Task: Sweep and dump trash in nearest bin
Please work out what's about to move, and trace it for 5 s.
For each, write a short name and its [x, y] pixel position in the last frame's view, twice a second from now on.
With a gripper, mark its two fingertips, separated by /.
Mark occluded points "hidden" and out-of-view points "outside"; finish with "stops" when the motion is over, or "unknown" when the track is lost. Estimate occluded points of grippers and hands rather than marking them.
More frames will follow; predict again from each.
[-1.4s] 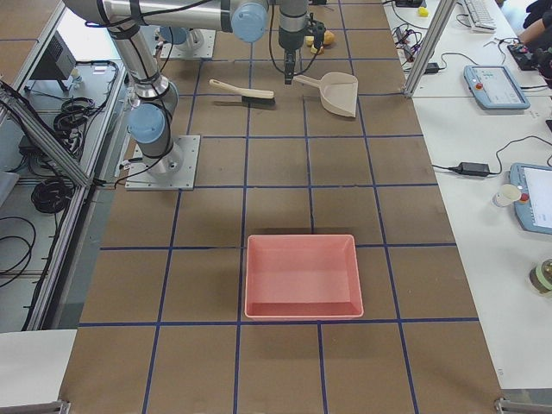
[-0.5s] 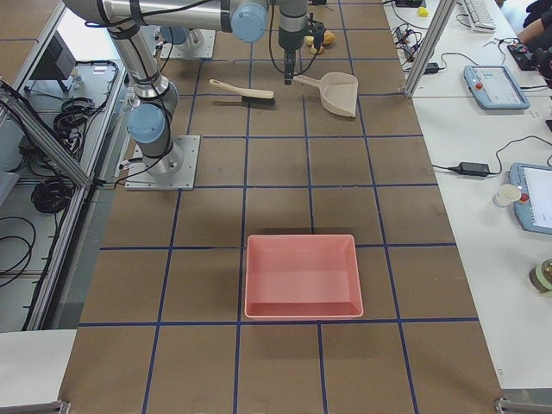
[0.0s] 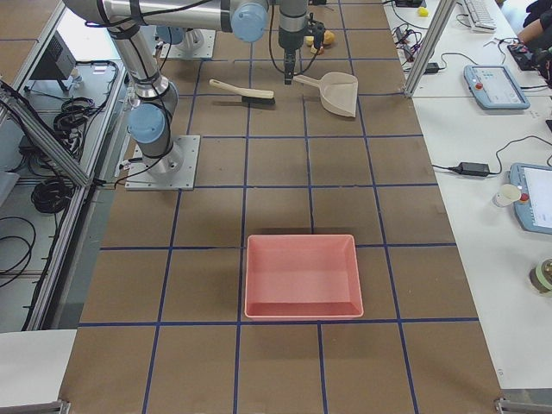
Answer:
beige dustpan: [335, 91] [335, 91] [335, 91] [335, 91] [335, 91] [335, 91] [337, 84] [343, 70] [336, 49] [328, 27] [323, 17]
robot's left gripper: [301, 3]/[302, 14] [307, 36]/[306, 47] [306, 61]/[303, 73] [305, 70]/[301, 82] [304, 75]/[300, 87] [302, 79]/[299, 88] [303, 80]/[301, 84] [310, 63]/[309, 67] [307, 33]/[304, 36] [302, 8]/[298, 10] outside
robot's right gripper: [289, 64]/[288, 83] [289, 64]/[288, 83] [289, 65]/[288, 83] [289, 68]/[288, 86] [289, 68]/[288, 87] [289, 68]/[288, 87] [289, 68]/[288, 86] [288, 66]/[287, 85] [281, 66]/[278, 84] [274, 60]/[270, 77] [264, 60]/[258, 75]

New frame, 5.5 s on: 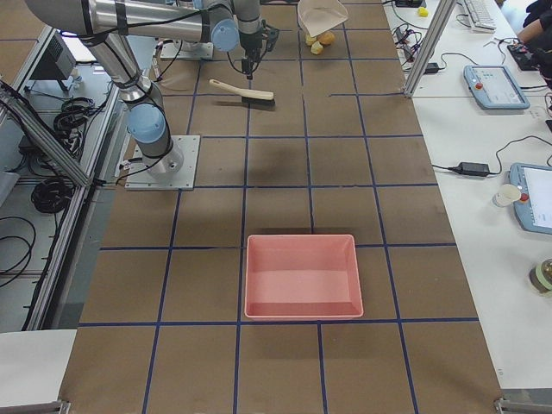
beige hand brush: [247, 93] [247, 93] [247, 93] [247, 93] [247, 93] [247, 93] [247, 93] [247, 93] [247, 93] [247, 93] [257, 85]
beige dustpan: [320, 12] [317, 11] [315, 11] [315, 14] [315, 18] [315, 21] stops
robot's left gripper: outside outside outside outside outside outside [310, 1]/[304, 1] stops
robot's right gripper: [255, 63]/[247, 79] [243, 70]/[235, 84] [239, 72]/[231, 86] [237, 75]/[229, 90] [235, 79]/[228, 93] [234, 81]/[226, 95] [232, 82]/[225, 96] [233, 83]/[226, 96] [233, 83]/[227, 94] [231, 87]/[229, 91] [233, 85]/[231, 89]

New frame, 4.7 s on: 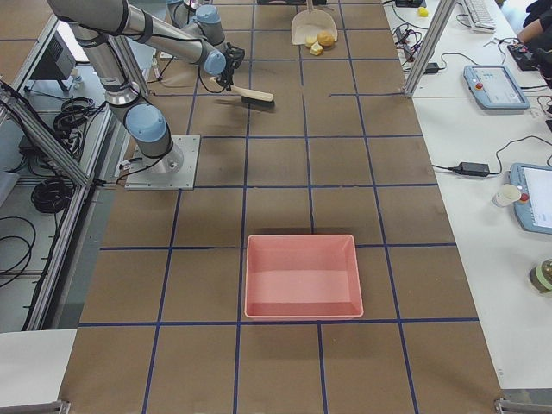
beige hand brush: [248, 93] [261, 81] [275, 69] [288, 60] [301, 52] [310, 46] [311, 46] [310, 43] [308, 35] [305, 28] [305, 33]
orange round lump: [326, 37] [326, 37] [326, 37] [326, 37] [325, 37] [325, 37] [325, 36] [325, 35] [325, 32] [326, 29] [326, 23]
yellowish bread scrap: [317, 48] [317, 48] [317, 48] hidden hidden hidden hidden hidden hidden [314, 35] [313, 31]
small yellow chunk: [310, 41] [310, 41] [310, 41] [310, 41] [310, 41] [310, 40] [310, 40] [310, 39] [308, 37] [307, 35] [305, 30]
robot's right gripper: [231, 87]/[229, 91] [236, 82]/[235, 86] [254, 64]/[253, 68] [273, 56]/[273, 59] [289, 48]/[290, 51] [296, 46]/[297, 49] [297, 47]/[298, 50] [294, 40]/[295, 43] [288, 26]/[288, 29] [285, 23]/[286, 27] [296, 27]/[297, 30]

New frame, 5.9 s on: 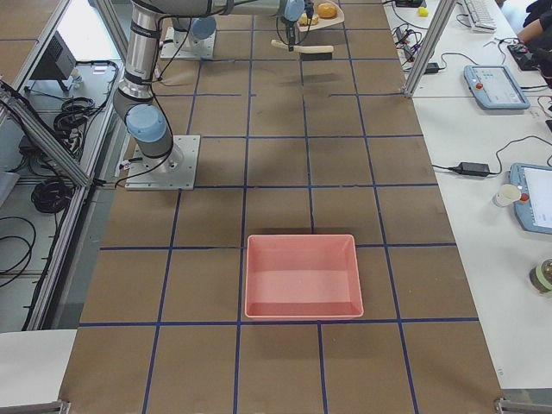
beige hand brush: [306, 50] [286, 63] [270, 73] [265, 81] [259, 84] [257, 83] [256, 85] [255, 86] stops
robot's right gripper: [288, 48]/[289, 52] [268, 59]/[268, 62] [251, 70]/[250, 74] [246, 78]/[245, 82] [242, 78]/[241, 82] [240, 78]/[239, 82] [239, 79]/[239, 83] [237, 83]/[237, 86] [237, 83]/[236, 87] [238, 81]/[237, 89] [247, 73]/[246, 84]

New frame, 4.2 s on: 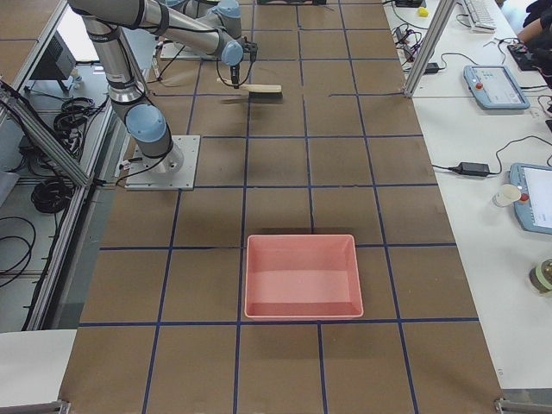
beige dustpan: hidden hidden hidden hidden [316, 1] [326, 6] [335, 17] [342, 30] [342, 53] [342, 76] [341, 85]
robot's left gripper: outside outside outside outside outside outside outside [317, 17]/[312, 20] [313, 41]/[310, 44] [309, 66]/[308, 70] [308, 77]/[307, 81]
robot's right gripper: [237, 83]/[236, 88] [239, 79]/[239, 88] [258, 66]/[258, 79] [282, 62]/[281, 75] [296, 59]/[295, 74] [306, 61]/[306, 77] [308, 65]/[307, 81] stops

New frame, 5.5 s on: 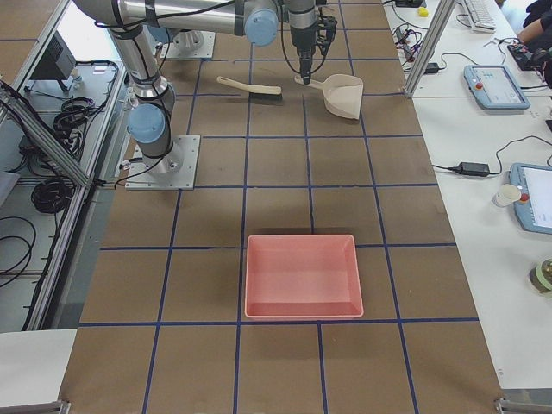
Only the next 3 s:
robot's left gripper: [307, 78]/[305, 84] [310, 58]/[306, 69] [302, 22]/[302, 33] outside/[287, 2] outside outside outside

